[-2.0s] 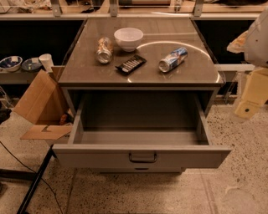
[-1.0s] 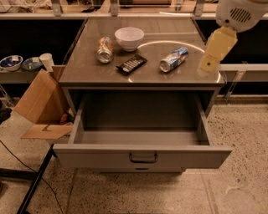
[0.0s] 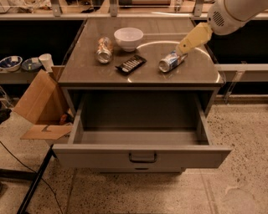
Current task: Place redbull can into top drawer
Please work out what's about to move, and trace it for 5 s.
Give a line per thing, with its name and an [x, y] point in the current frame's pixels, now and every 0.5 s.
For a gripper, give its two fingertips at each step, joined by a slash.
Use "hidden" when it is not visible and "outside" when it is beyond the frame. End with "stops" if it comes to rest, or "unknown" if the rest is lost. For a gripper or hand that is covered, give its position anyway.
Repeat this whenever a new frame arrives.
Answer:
blue and silver Red Bull can: [173, 59] [173, 59] [173, 59] [173, 59] [173, 59] [173, 59] [173, 59] [174, 59] [174, 59] [176, 58] [185, 53]
robot gripper: [178, 54]/[214, 24] [173, 40]/[224, 24] [165, 32]/[220, 27] [161, 34]/[213, 33] [158, 36]/[209, 38] [154, 41]/[204, 43] [150, 44]/[198, 51] [156, 49]/[193, 55] [161, 54]/[187, 60] [167, 56]/[186, 60] [175, 52]/[194, 55]

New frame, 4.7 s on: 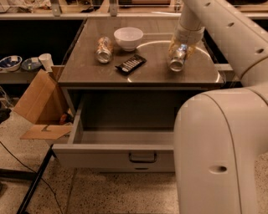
blue and silver Red Bull can: [179, 56] [188, 51] [181, 53] [165, 58] [150, 64] [130, 72] [121, 80] [122, 94] [120, 99] [117, 107] [115, 114]
robot gripper: [170, 55]/[188, 58] [177, 50]/[197, 53] [169, 51]/[190, 54] [153, 55]/[176, 58] [137, 59]/[161, 61] [117, 68]/[141, 69] [107, 75]/[131, 75] [110, 92]/[131, 87] [109, 100]/[127, 92] [107, 109]/[124, 100] [104, 118]/[120, 107]

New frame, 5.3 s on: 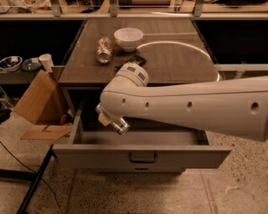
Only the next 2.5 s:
blue and silver Red Bull can: [113, 119] [114, 116] [116, 120] [119, 124] [123, 124] [126, 123]
robot gripper: [103, 123]/[118, 112] [104, 120]/[119, 110] [102, 120]/[124, 106] [100, 121]/[130, 103] [102, 121]/[133, 101] [104, 120]/[136, 98]

